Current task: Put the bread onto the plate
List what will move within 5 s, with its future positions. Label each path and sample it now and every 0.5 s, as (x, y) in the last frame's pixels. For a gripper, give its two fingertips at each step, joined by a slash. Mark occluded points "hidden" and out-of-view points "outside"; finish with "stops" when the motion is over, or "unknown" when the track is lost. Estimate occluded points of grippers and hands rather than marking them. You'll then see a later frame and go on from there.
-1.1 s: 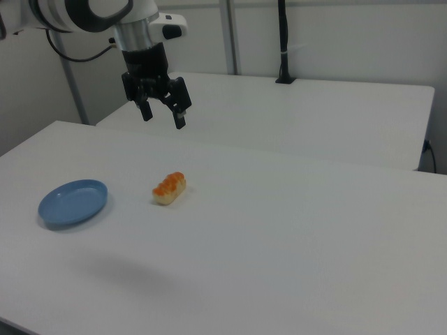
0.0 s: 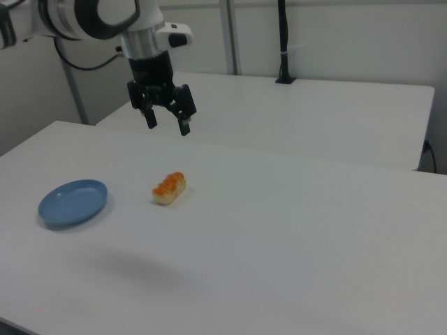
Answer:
orange-topped bread: (169, 188) (169, 188) (169, 188) (169, 188) (169, 187) (169, 186) (157, 181) (111, 168) (71, 182) (72, 190) (73, 198)
gripper: (185, 132)/(155, 126) (197, 141)/(169, 136) (187, 159)/(162, 152) (180, 174)/(159, 165) (180, 181)/(159, 172) (174, 191)/(155, 183) (167, 181)/(159, 178) (110, 167)/(101, 165) (71, 183)/(63, 180) (62, 188)/(55, 184) (75, 201)/(66, 197)

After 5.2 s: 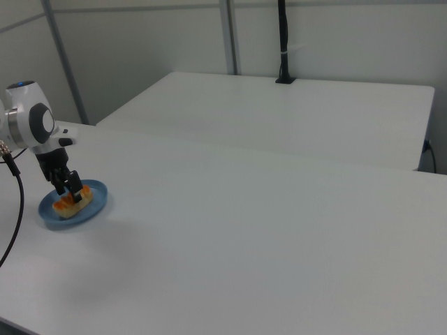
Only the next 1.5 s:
gripper: (77, 199)/(63, 192) (99, 157)/(86, 150) (141, 127)/(126, 117) (179, 130)/(152, 123)

